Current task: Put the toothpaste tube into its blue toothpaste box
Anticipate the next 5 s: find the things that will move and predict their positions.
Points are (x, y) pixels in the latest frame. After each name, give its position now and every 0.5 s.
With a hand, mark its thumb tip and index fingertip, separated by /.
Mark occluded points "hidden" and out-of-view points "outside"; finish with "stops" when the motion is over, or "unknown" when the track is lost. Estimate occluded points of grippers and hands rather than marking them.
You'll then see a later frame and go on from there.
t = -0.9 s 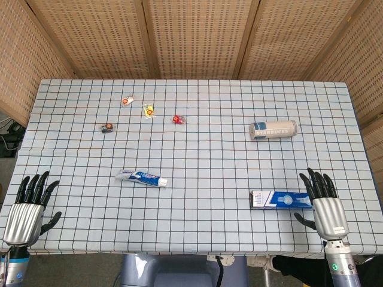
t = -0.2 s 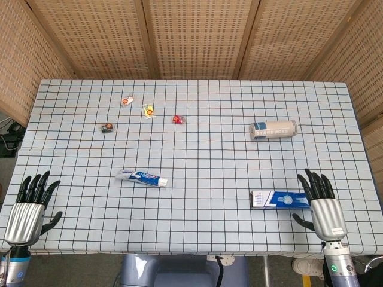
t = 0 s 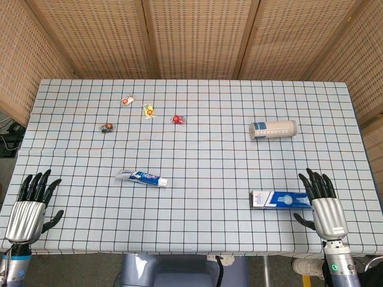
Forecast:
blue and white toothpaste tube: (142, 178) (142, 178) (142, 178) (142, 178) (142, 178) (145, 173) (134, 159) (127, 157) (124, 157) (123, 156) (127, 149)
blue toothpaste box: (284, 200) (284, 200) (284, 200) (284, 200) (284, 200) (284, 200) (284, 200) (284, 200) (284, 200) (274, 195) (248, 180)
left robot hand: (62, 211)/(61, 179) (81, 194)/(84, 168) (113, 178)/(119, 158) (125, 180)/(131, 163) (133, 180)/(138, 167) (137, 177)/(140, 166) (125, 165)/(127, 155) (118, 163)/(119, 153) (116, 162)/(116, 153) (115, 161)/(115, 152) (117, 155)/(118, 145)
right robot hand: (294, 214)/(299, 174) (297, 212)/(303, 172) (300, 210)/(305, 170) (301, 210)/(306, 170) (301, 210)/(307, 170) (300, 209)/(306, 170) (290, 208)/(289, 176) (284, 212)/(283, 183) (286, 212)/(285, 185) (276, 205)/(277, 184) (250, 191)/(253, 171)

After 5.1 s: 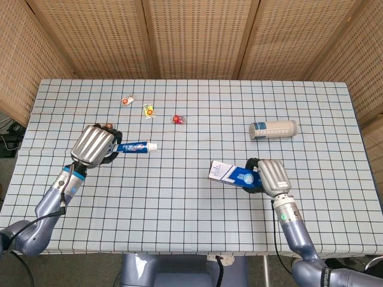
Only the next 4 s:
blue and white toothpaste tube: (127, 148) (144, 141) (165, 140) (178, 141) (196, 141) (215, 118) hidden hidden hidden
blue toothpaste box: (242, 177) (227, 160) (227, 155) (226, 157) (223, 157) (227, 151) (229, 150) (235, 156) (253, 172)
left robot hand: (117, 153)/(119, 143) (131, 143)/(134, 133) (151, 142)/(156, 132) (163, 142)/(168, 132) (182, 141)/(190, 131) (224, 122)/(241, 109) (208, 120)/(228, 98) (176, 123)/(197, 96) (124, 154)/(139, 119)
right robot hand: (244, 188)/(247, 168) (231, 171)/(235, 151) (231, 166)/(235, 146) (229, 168)/(233, 148) (224, 168)/(231, 148) (225, 164)/(234, 141) (227, 162)/(237, 140) (234, 167)/(243, 146) (253, 182)/(258, 163)

